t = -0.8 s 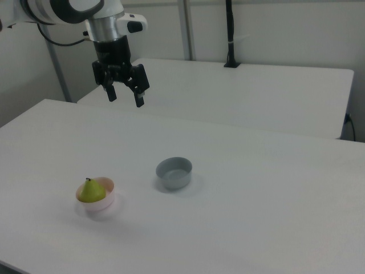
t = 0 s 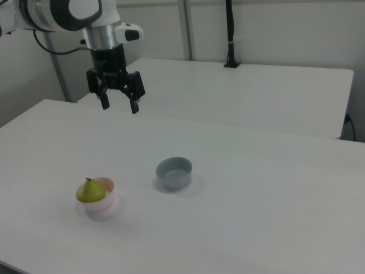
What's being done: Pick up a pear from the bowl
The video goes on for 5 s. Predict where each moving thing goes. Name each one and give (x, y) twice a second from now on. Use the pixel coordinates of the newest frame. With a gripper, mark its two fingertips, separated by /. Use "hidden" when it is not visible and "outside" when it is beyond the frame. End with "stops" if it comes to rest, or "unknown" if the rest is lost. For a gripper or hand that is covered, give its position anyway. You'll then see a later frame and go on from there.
green pear: (92, 193) (92, 193) (93, 193) (93, 193) (94, 192) (91, 181) (87, 170) (111, 176) (139, 190) (156, 206) (157, 207)
gripper: (135, 113)/(108, 109) (109, 142)/(81, 141) (101, 172)/(74, 176) (105, 184)/(78, 188) (104, 189)/(83, 192) (104, 186)/(83, 189) (95, 166)/(74, 168) (119, 171)/(98, 170) (150, 189)/(131, 185) (166, 203)/(147, 200) (171, 196)/(146, 192)

